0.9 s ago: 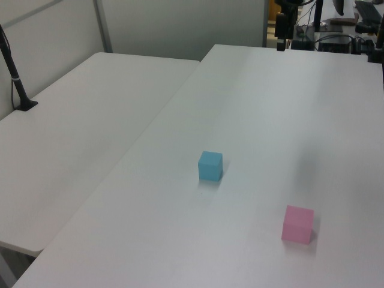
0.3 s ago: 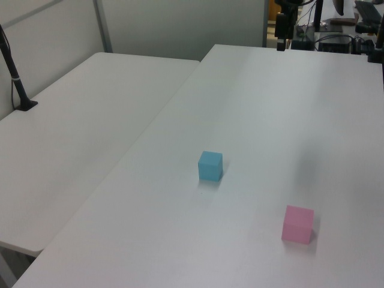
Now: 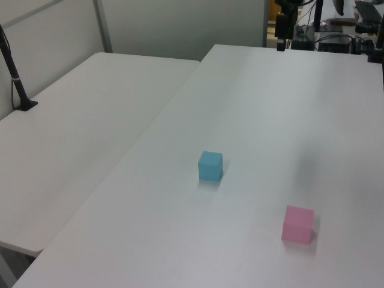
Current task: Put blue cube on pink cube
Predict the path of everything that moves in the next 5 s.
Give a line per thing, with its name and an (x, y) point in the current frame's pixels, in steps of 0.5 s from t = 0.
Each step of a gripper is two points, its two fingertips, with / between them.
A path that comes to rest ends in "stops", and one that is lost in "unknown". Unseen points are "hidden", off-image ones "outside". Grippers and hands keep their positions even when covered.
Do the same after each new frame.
blue cube: (211, 166) (211, 166) (211, 166) (211, 166) (211, 166) (211, 166) (210, 163) (205, 139) (218, 96) (250, 111) (309, 138)
gripper: (289, 39)/(282, 51) (276, 49)/(270, 61) (241, 86)/(234, 99) (223, 131)/(216, 148) (217, 143)/(209, 161) (218, 152)/(211, 170) (215, 162)/(211, 175) (210, 136)/(205, 147) (221, 91)/(215, 102) (253, 108)/(250, 121) (314, 134)/(313, 149)

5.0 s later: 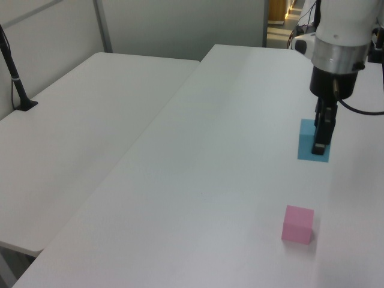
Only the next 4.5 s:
blue cube: (314, 140) (323, 177) (315, 198) (306, 203) (300, 207) stops
gripper: (317, 136)/(315, 152) (327, 173)/(326, 190) (319, 195)/(318, 211) (311, 200)/(309, 216) (303, 203)/(302, 221) (301, 189)/(298, 215) (313, 102)/(308, 126) (295, 41)/(289, 58) (301, 22)/(294, 35) unknown

